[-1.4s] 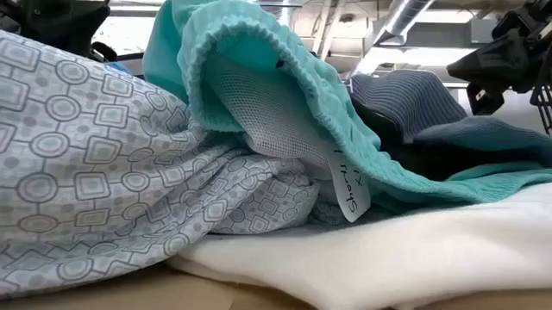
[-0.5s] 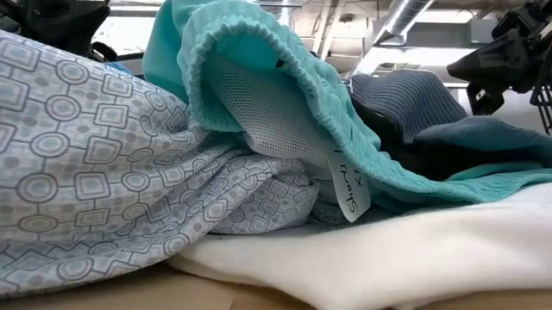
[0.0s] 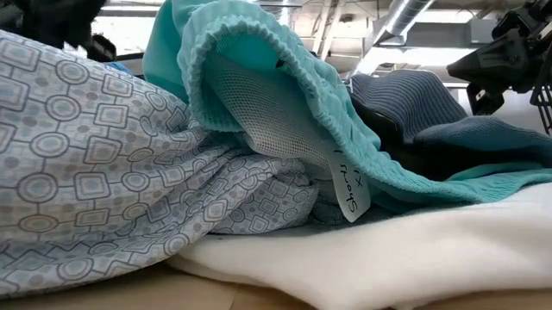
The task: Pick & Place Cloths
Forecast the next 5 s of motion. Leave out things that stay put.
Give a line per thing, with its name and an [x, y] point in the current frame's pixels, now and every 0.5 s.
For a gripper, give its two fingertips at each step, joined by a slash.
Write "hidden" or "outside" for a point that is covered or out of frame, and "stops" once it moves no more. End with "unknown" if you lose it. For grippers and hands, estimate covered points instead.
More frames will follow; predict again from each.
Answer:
blue ribbed sock: [442, 116] [442, 116] [442, 116] [442, 116] [442, 116] [442, 116] [442, 116] [442, 116] [442, 116] [460, 90] [424, 73]
robot's right gripper: [447, 70]/[446, 71] [446, 69]/[445, 71] [445, 45]/[445, 48] [454, 2]/[449, 11] outside/[445, 19] outside/[443, 25] outside [425, 25]/[409, 45] [413, 81]/[398, 98] [401, 66]/[401, 67] [376, 11]/[376, 11]

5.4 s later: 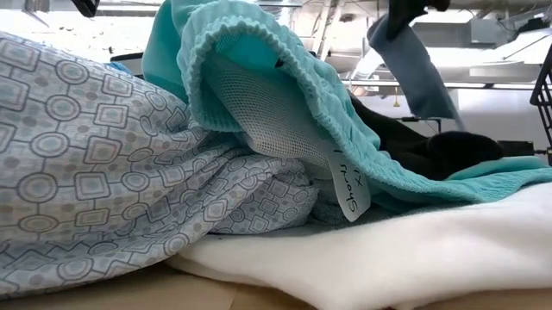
blue ribbed sock: [413, 72] [384, 77] [400, 115] hidden hidden hidden hidden hidden hidden hidden hidden
robot's right gripper: [388, 39]/[388, 39] [381, 47]/[381, 47] [394, 103]/[394, 103] [409, 147]/[409, 147] [418, 156]/[420, 156] [391, 114]/[407, 118] [363, 12]/[372, 35] [339, 82]/[350, 102] [345, 134]/[353, 140] [350, 85]/[350, 86] [369, 34]/[369, 34]

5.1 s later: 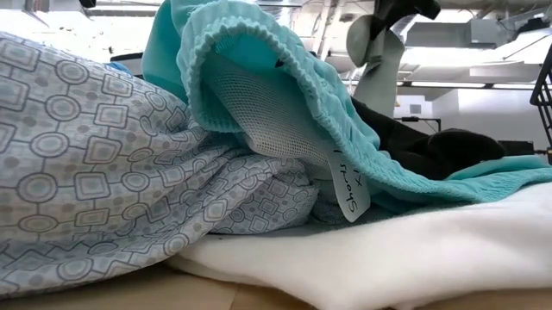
black sock: [424, 146] [424, 146] [424, 146] [424, 146] [424, 146] [424, 146] [424, 146] [427, 149] [422, 136] [411, 114] [396, 91]
robot's right gripper: [371, 38]/[371, 38] [377, 66]/[377, 66] [382, 129]/[382, 129] [402, 152]/[402, 152] [402, 162]/[412, 161] [368, 75]/[386, 84] [353, 29]/[362, 54] [329, 93]/[344, 114] [341, 127]/[344, 129] [337, 16]/[338, 16] [370, 41]/[370, 41]

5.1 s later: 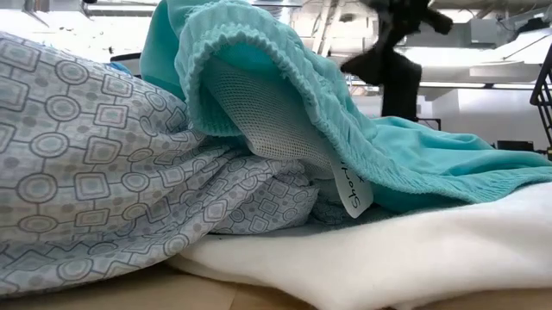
black sock: [393, 86] [398, 133] hidden hidden hidden hidden hidden hidden hidden hidden hidden
robot's right gripper: [377, 55]/[377, 55] [396, 129]/[396, 129] [402, 153]/[405, 153] [387, 100]/[400, 102] [398, 131]/[398, 131] [431, 172]/[431, 172] [433, 184]/[433, 184] [422, 122]/[424, 121] [454, 168]/[454, 168] [455, 188]/[455, 188] [404, 116]/[407, 116]

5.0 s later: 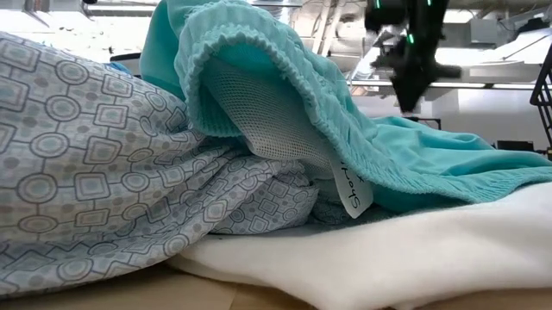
teal shorts: [321, 118] [321, 118] [321, 118] [321, 118] [321, 118] [321, 118] [330, 102] [340, 71] [350, 63] [379, 76] [408, 88]
robot's left gripper: outside outside outside [254, 4]/outside outside outside outside outside stops
robot's right gripper: [404, 116]/[407, 116] [362, 28]/[374, 42] outside outside [375, 74]/[385, 85] [377, 169]/[379, 165] [356, 93]/[357, 94] outside outside outside outside

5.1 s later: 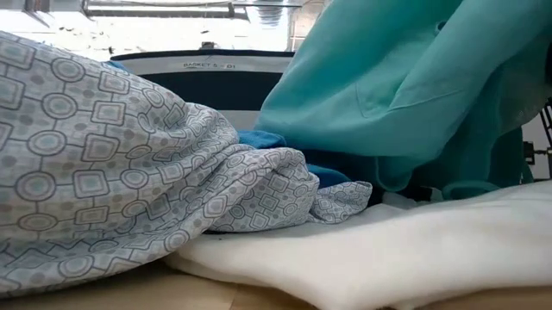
teal shorts: [414, 90] [414, 90] [414, 90] [414, 91] [415, 91] [424, 73] [466, 56] [503, 84] [511, 101] [517, 108] [524, 116]
black wire basket: [544, 95] [544, 95] [544, 95] [544, 95] [544, 95] [544, 95] [544, 95] [546, 100] hidden hidden [516, 90]
white fleece cloth: [384, 250] [384, 250] [384, 250] [384, 250] [384, 250] [384, 250] [384, 250] [384, 250] [387, 247] [392, 243] [396, 239]
robot's right gripper: outside outside outside [386, 52]/[408, 86] [390, 156]/[400, 161] [386, 77]/[387, 77] outside outside outside outside outside

